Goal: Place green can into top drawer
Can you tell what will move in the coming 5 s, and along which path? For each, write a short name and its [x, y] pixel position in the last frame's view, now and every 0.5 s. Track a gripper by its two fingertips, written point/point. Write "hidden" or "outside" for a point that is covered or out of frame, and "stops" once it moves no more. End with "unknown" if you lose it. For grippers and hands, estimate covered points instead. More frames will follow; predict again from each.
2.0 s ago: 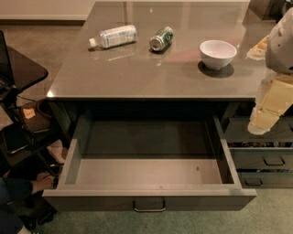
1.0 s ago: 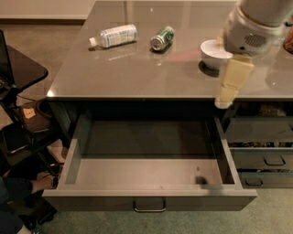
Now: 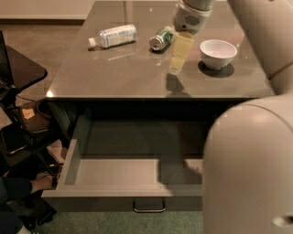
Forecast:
robot gripper with yellow fingers: [174, 72]/[170, 31] [174, 69]/[172, 29] [169, 67]/[168, 29] [154, 67]/[157, 37] [150, 64]/[157, 32] [148, 58]/[158, 27] [147, 46]/[165, 13] [147, 44]/[166, 14] [151, 37]/[171, 17] [148, 32]/[169, 13] [148, 37]/[168, 19]

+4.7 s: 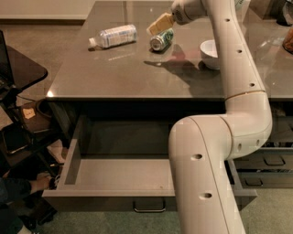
green can: [162, 39] [162, 39] [162, 39] [162, 39] [161, 39] [159, 37] [156, 35] [176, 32] [201, 47] [204, 48] [209, 47]
white bowl: [218, 54] [218, 54] [218, 54] [218, 54] [218, 54] [218, 54] [218, 54] [221, 55] [229, 58] [260, 69] [261, 69]
robot gripper with yellow fingers: [148, 32]/[169, 14] [147, 39]/[168, 22] [145, 45]/[166, 28] [144, 47]/[164, 32] [145, 46]/[163, 33] [148, 44]/[159, 34] [152, 41]/[160, 33] [172, 38]/[180, 30] [197, 52]/[205, 44] [200, 55]/[208, 46] [205, 54]/[213, 45]

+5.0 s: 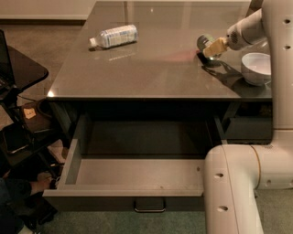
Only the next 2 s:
green can: [209, 47] [216, 52] [220, 53] [221, 53] [222, 53]
white bowl: [261, 69] [267, 73] [270, 75] stops
robot gripper with yellow fingers: [205, 54]/[213, 45] [212, 60]/[220, 50] [215, 62]/[223, 52] [216, 63]/[224, 52] [217, 63]/[225, 52]

